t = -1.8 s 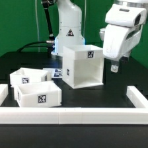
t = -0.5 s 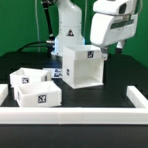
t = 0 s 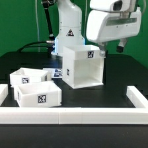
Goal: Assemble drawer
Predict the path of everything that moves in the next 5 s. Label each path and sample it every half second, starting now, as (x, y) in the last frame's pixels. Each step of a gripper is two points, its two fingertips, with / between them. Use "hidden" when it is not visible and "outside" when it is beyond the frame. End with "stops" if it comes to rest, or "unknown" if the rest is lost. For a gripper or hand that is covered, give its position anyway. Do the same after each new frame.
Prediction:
white drawer housing: (83, 66) (83, 66) (84, 66) (84, 66) (84, 66) (85, 66) (85, 67) (89, 74) (93, 79) (94, 80) (97, 79)
gripper: (105, 54)/(118, 51) (97, 43)/(110, 42) (93, 43)/(107, 42) (90, 49)/(103, 46) (92, 54)/(102, 52) (97, 53)/(98, 53) (97, 53)/(98, 53) (103, 58)/(104, 58) (110, 63)/(111, 63) (112, 65)/(113, 64) (116, 65)/(117, 65)

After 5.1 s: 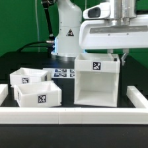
white drawer housing: (97, 79) (103, 79) (104, 79) (108, 79) (113, 79) (119, 82) (123, 85) (123, 87) stops
gripper: (119, 65)/(121, 65) (124, 66)/(126, 66) (123, 68)/(124, 68) (122, 68)/(123, 68) (120, 68)/(121, 68) (123, 71)/(123, 71) (127, 75)/(127, 75) (130, 77)/(131, 77) (125, 69)/(135, 73) (112, 55)/(129, 57) (107, 57)/(130, 57)

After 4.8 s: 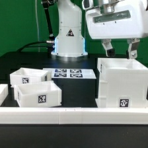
white drawer with knob: (38, 95) (38, 95) (38, 95) (38, 95) (38, 95) (38, 95) (38, 95) (38, 95) (38, 95) (39, 94) (41, 92)
gripper: (113, 56)/(130, 58) (95, 56)/(122, 54) (88, 57)/(114, 54) (56, 58)/(81, 55) (53, 60)/(77, 57) (43, 71)/(66, 68) (42, 84)/(64, 81) (41, 94)/(62, 91) (45, 94)/(58, 92) (52, 93)/(53, 93) (53, 91)/(54, 91)

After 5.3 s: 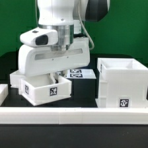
white drawer with knob: (45, 88) (48, 88) (60, 91) (66, 93) (73, 95) (74, 96) (74, 96) (80, 97) (85, 99) stops
gripper: (56, 86)/(57, 86) (56, 85)/(57, 85) (59, 87)/(60, 87) (58, 89)/(58, 88) (64, 91)/(64, 91) (65, 92)/(65, 92) (66, 92)/(66, 92) (70, 93)/(70, 93) (76, 95)/(76, 94) stops

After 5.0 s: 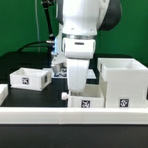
white drawer with knob: (85, 100) (88, 100) (88, 100) (91, 100) (92, 100) (94, 100) (93, 100) stops
gripper: (75, 95)/(75, 94) (77, 95)/(77, 95) (76, 95)/(76, 95) (81, 95)/(81, 95) (81, 95)/(81, 95) (83, 96)/(83, 95) (82, 96)/(82, 95) (83, 97)/(82, 91) (79, 84)/(78, 76) (70, 83)/(70, 75) (49, 91)/(50, 82)

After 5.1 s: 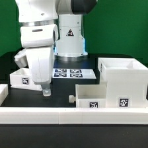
white drawer with knob: (92, 101) (92, 101) (93, 101) (95, 101) (97, 101) (103, 101) (110, 101) (116, 101) stops
gripper: (47, 93)/(48, 83) (59, 99)/(60, 90) (62, 101)/(63, 92) (70, 103)/(70, 94) (76, 105)/(74, 96) (85, 105)/(82, 96) (88, 105)/(85, 96) (99, 104)/(94, 94) (78, 102)/(73, 93) (57, 83)/(56, 77) (51, 77)/(52, 71)

